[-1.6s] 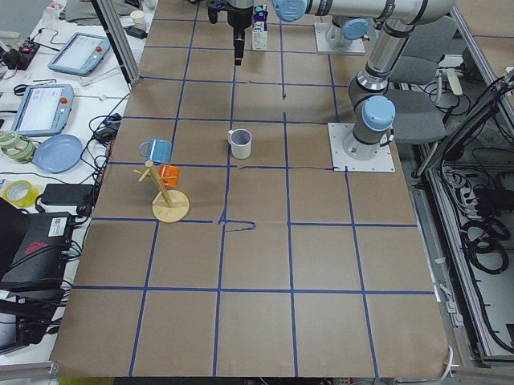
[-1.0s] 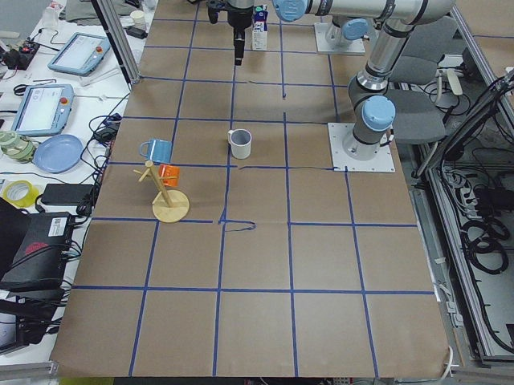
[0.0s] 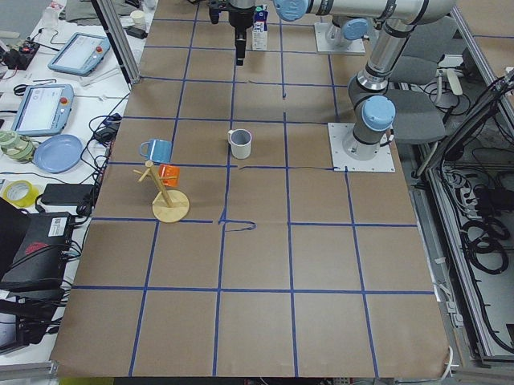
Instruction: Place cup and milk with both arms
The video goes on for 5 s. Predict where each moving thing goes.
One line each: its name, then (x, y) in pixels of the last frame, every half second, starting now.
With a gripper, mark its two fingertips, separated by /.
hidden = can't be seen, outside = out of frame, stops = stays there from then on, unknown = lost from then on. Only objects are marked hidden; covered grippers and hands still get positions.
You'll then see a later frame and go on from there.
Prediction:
white mug: (240, 144) (240, 144) (240, 144) (240, 144) (240, 144) (240, 144) (238, 140) (233, 133) (231, 118) (234, 86) (232, 73)
robot's left gripper: (240, 66)/(239, 50) (239, 66)/(239, 49) (232, 88)/(233, 71) (232, 135)/(233, 116) (234, 152)/(235, 134) (236, 157)/(237, 139) (239, 157)/(239, 144) (235, 149)/(235, 149) (230, 126)/(230, 125) (235, 88)/(235, 88) (236, 77)/(236, 76)

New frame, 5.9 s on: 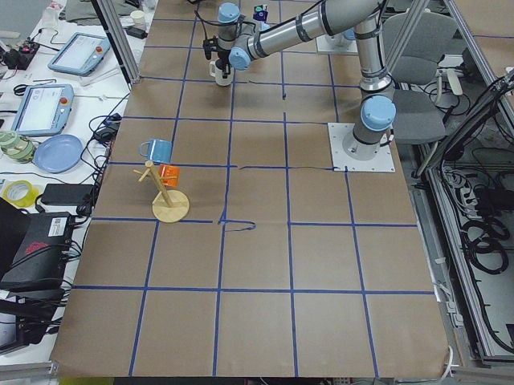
blue and white milk carton: (259, 28) (259, 28) (259, 28) (259, 28) (259, 28) (259, 28) (259, 28) (249, 26) (235, 24) (221, 21) (220, 32)
robot's left gripper: (225, 79)/(225, 78) (219, 78)/(218, 70) (215, 86)/(216, 70) (233, 68)/(234, 51) (238, 63)/(239, 47) stops
robot's right gripper: outside outside outside (243, 1)/outside (251, 7)/outside (259, 15)/(258, 4) (261, 20)/(261, 10) (260, 18)/(260, 14) (246, 11)/(246, 6) (223, 6)/(224, 2) (220, 25)/(221, 20)

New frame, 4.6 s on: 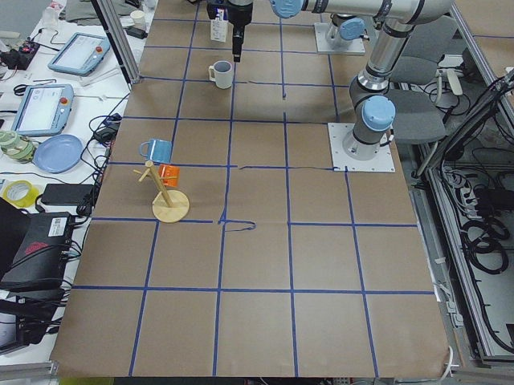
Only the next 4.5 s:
blue and white milk carton: (219, 21) (220, 33) (221, 46) (221, 50) stops
robot's right gripper: (221, 8)/(222, 3) (220, 28)/(221, 23) (222, 41)/(223, 36) (224, 44)/(225, 39) (225, 46)/(227, 38) (225, 36)/(227, 24) (239, 10)/outside outside outside outside

